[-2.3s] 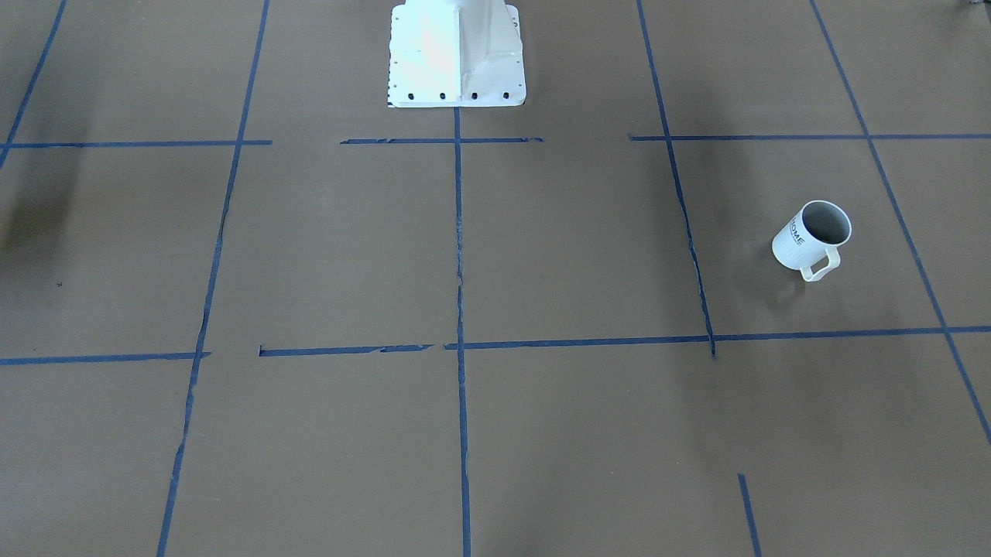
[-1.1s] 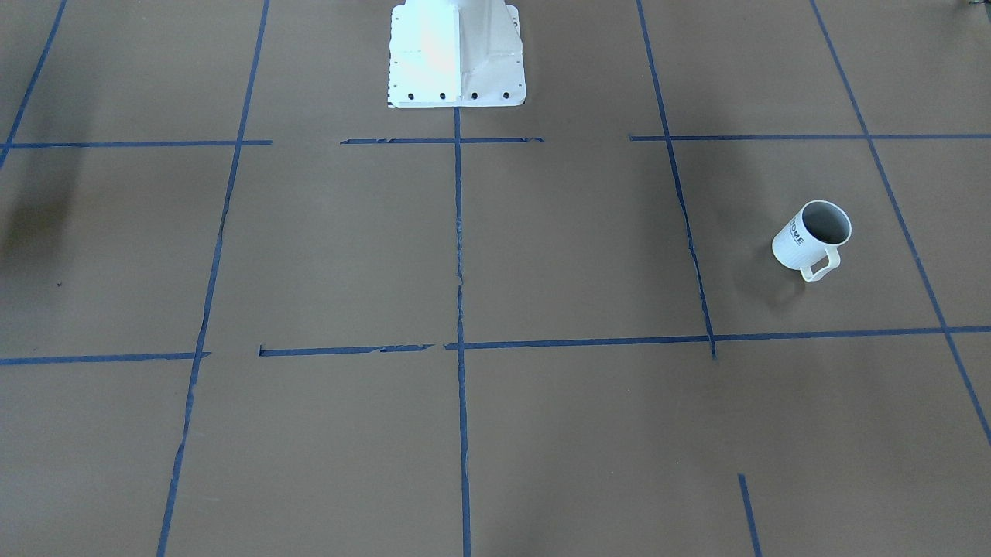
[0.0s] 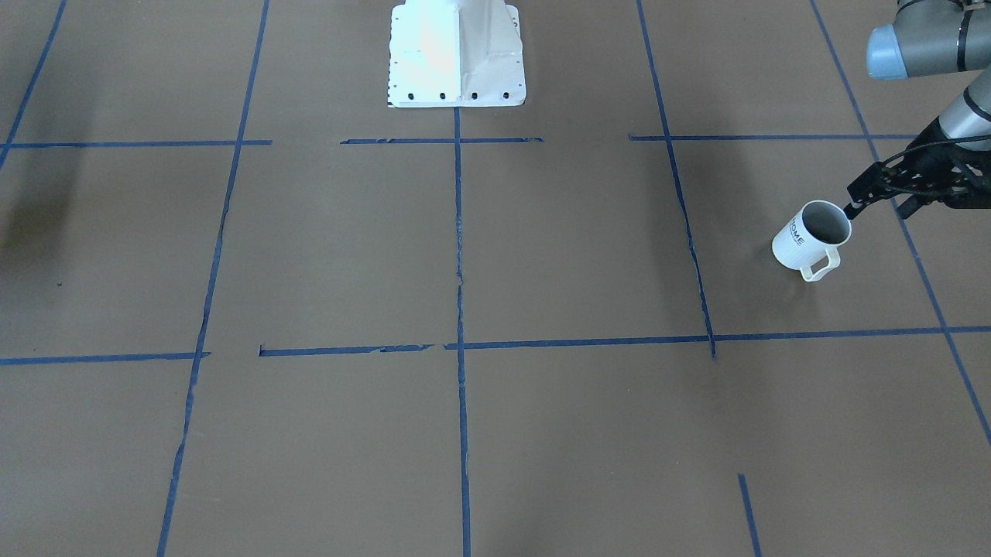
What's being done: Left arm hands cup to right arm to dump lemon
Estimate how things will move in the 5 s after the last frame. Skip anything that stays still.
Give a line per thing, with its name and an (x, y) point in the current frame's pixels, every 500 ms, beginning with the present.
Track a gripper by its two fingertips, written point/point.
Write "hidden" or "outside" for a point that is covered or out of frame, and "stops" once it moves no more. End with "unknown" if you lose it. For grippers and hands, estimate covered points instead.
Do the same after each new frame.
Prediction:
white mug: (811, 238) (810, 238) (809, 237) (808, 237) (790, 243) (735, 252) (647, 255) (584, 254) (547, 250) (510, 245) (481, 235)
lemon slice: hidden hidden hidden hidden hidden hidden hidden (588, 254) (549, 249) (511, 243) (481, 233)
robot's left gripper: (895, 218)/(847, 218) (868, 225)/(823, 226) (851, 236)/(826, 236) (837, 234)/(835, 234) (832, 234)/(830, 234) (765, 241)/(763, 242) (674, 236)/(672, 237) (614, 245)/(611, 246) (571, 240)/(569, 241) (534, 228)/(532, 229) (503, 212)/(501, 214)
robot's right gripper: outside outside outside outside outside outside (66, 271)/(3, 319) (235, 279)/(189, 333) (377, 240)/(336, 287) (443, 203)/(403, 249) (451, 201)/(410, 246)

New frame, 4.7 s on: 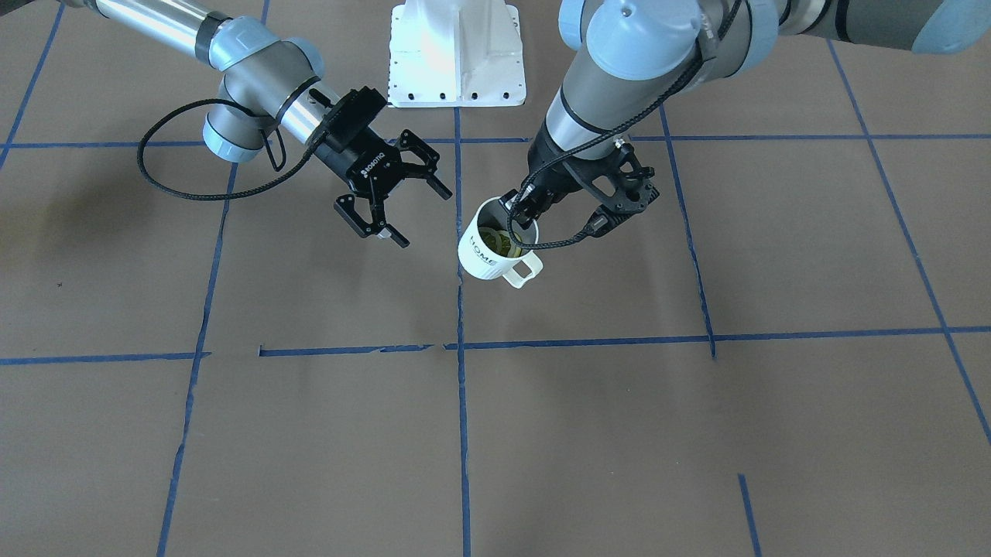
white mug: (497, 243) (472, 230) (452, 219) (442, 212) (435, 209) (430, 209) (422, 210) (340, 235) (259, 259) (146, 234) (25, 196)
lemon slice: (497, 241) (472, 229) (453, 217) (443, 210) (436, 208) (431, 208) (422, 210) (342, 236) (263, 262) hidden hidden
robot's left gripper: (524, 223)/(522, 225) (494, 208)/(492, 209) (480, 200)/(477, 201) (469, 194)/(467, 195) (459, 188)/(456, 189) (458, 186)/(454, 187) (504, 175)/(457, 192) (607, 218)/(552, 230) (704, 246)/(646, 244) (769, 241)/(708, 237) (774, 238)/(714, 236)
robot's right gripper: (449, 200)/(410, 245) (451, 202)/(410, 246) (454, 199)/(413, 242) (454, 198)/(414, 242) (453, 199)/(413, 242) (453, 203)/(416, 242) (447, 208)/(409, 247) (434, 226)/(393, 264) (331, 268)/(276, 301) (161, 251)/(94, 276) (46, 199)/outside

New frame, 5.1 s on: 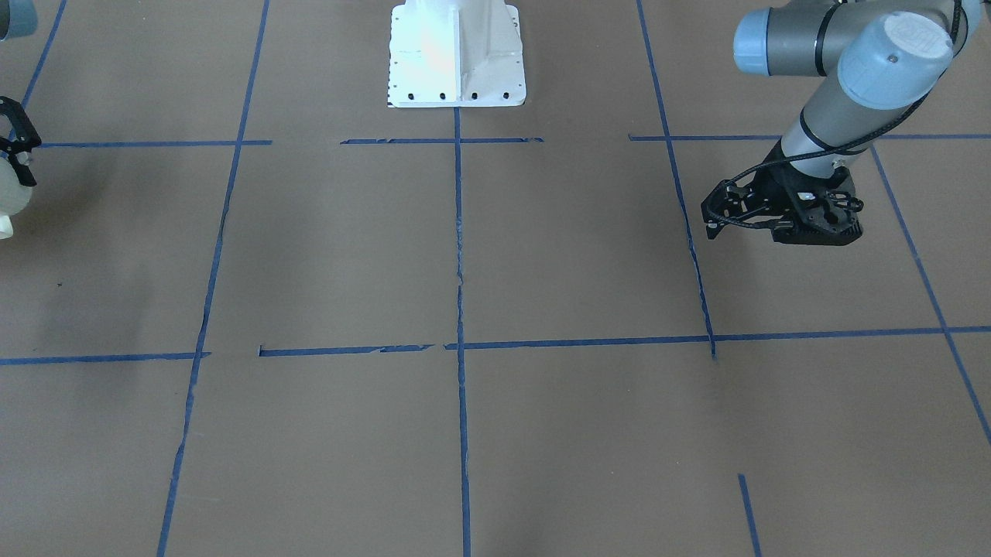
robot's right gripper: (30, 191)/outside outside outside outside outside outside outside outside outside outside outside

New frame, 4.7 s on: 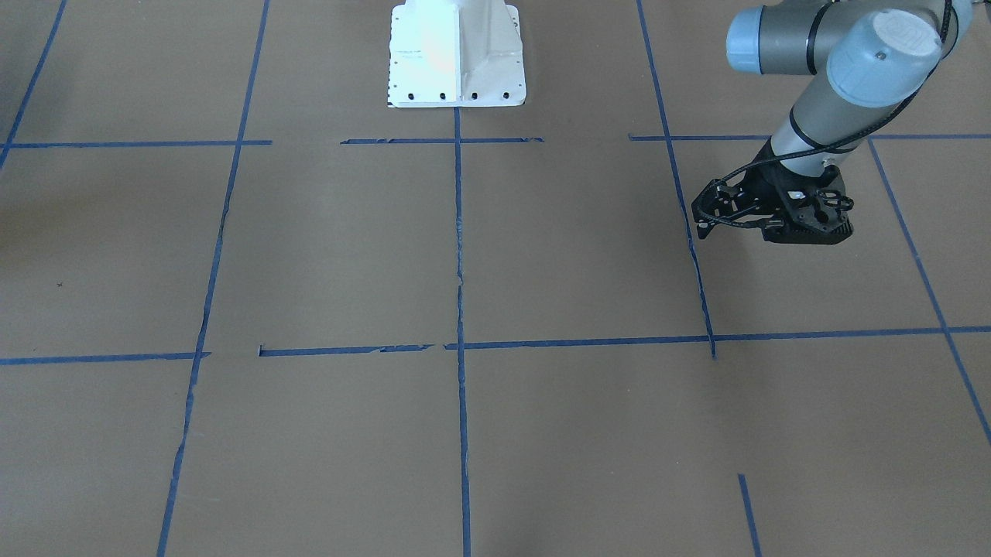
white mug: hidden hidden hidden hidden hidden hidden (331, 314) (391, 280) (446, 249) (454, 243) (459, 239)
robot's left gripper: (764, 237)/(704, 236) (765, 239)/(705, 237) (763, 238)/(704, 237) (752, 236)/(693, 232) (727, 229)/(668, 226) (695, 213)/(636, 214) (656, 208)/(596, 214) (621, 205)/(558, 210) (588, 219)/(524, 228) (560, 229)/(502, 238) (535, 227)/(485, 233)
robot's right gripper: outside outside outside outside (4, 303)/outside (222, 351)/(158, 384) (382, 317)/(325, 338) (432, 288)/(379, 307) (469, 259)/(418, 279) (480, 250)/(430, 270) (482, 248)/(432, 268)

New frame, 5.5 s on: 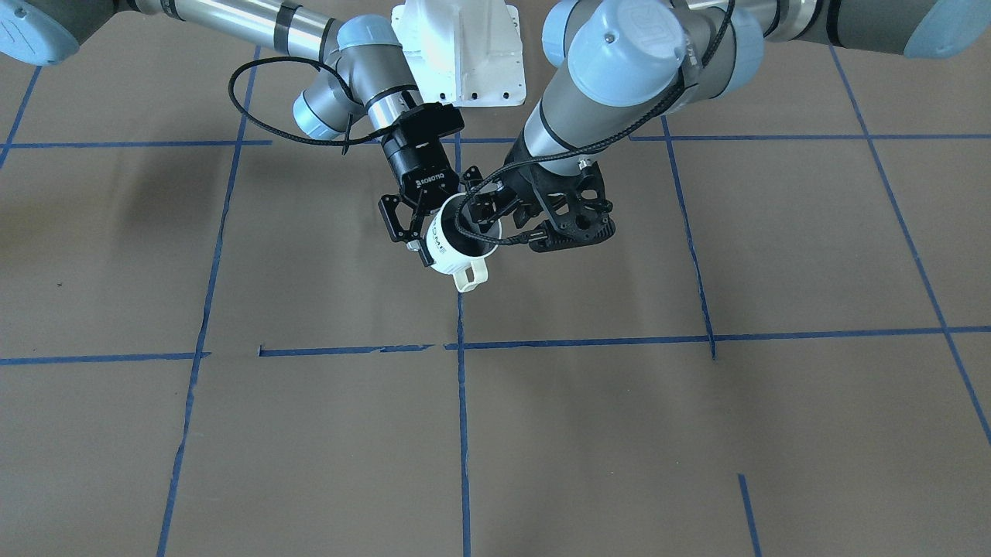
white mug: (461, 238) (462, 238) (463, 237) (464, 238) (466, 241) (486, 260) (525, 297) (576, 323) (676, 307) (766, 282) (790, 262)
robot's left gripper: (516, 224)/(481, 228) (504, 221)/(480, 224) (495, 222)/(484, 223) (495, 226)/(487, 227) (495, 234)/(492, 234) (503, 253)/(501, 253) (544, 291)/(542, 292) (614, 321)/(611, 322) (736, 317)/(734, 318) (813, 270)/(810, 271) (857, 224)/(855, 224)
robot's right gripper: (484, 246)/(433, 267) (483, 246)/(433, 266) (484, 244)/(434, 265) (486, 242)/(436, 263) (493, 229)/(439, 254) (491, 228)/(438, 253) (491, 224)/(438, 250) (475, 217)/(422, 245) (473, 226)/(418, 254) (422, 291)/(361, 320) (270, 346)/(198, 375)

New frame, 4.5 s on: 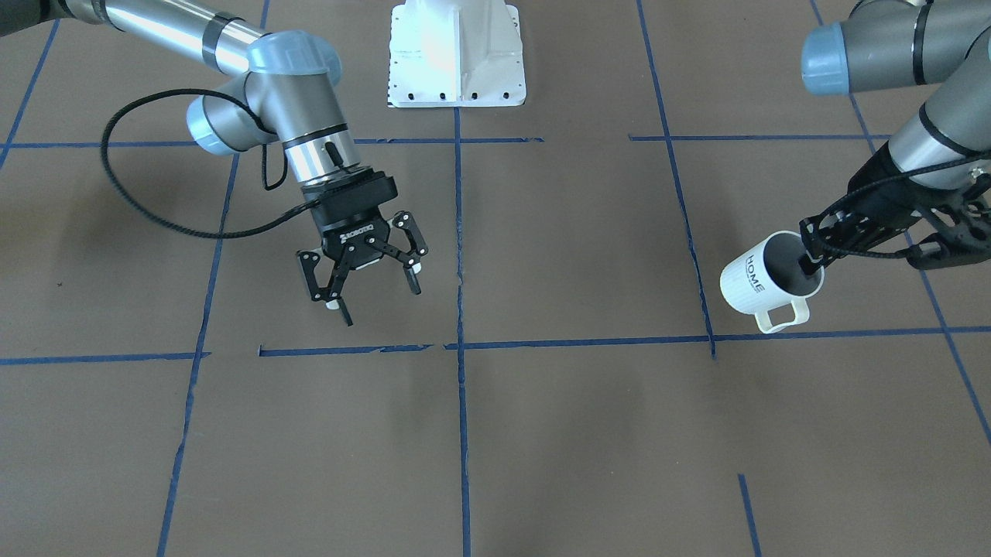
white mug: (770, 278) (791, 261) (813, 243) (824, 239) (822, 251) stops
robot's left gripper: (816, 267)/(813, 267) (860, 222)/(858, 222) (872, 218)/(869, 219) (854, 237)/(851, 237) (853, 247)/(850, 248) (867, 236)/(836, 236) (987, 181)/(928, 176) outside stops
robot's right gripper: (416, 296)/(354, 324) (257, 348)/(184, 376) (86, 347)/(9, 377) outside outside outside outside outside outside outside outside

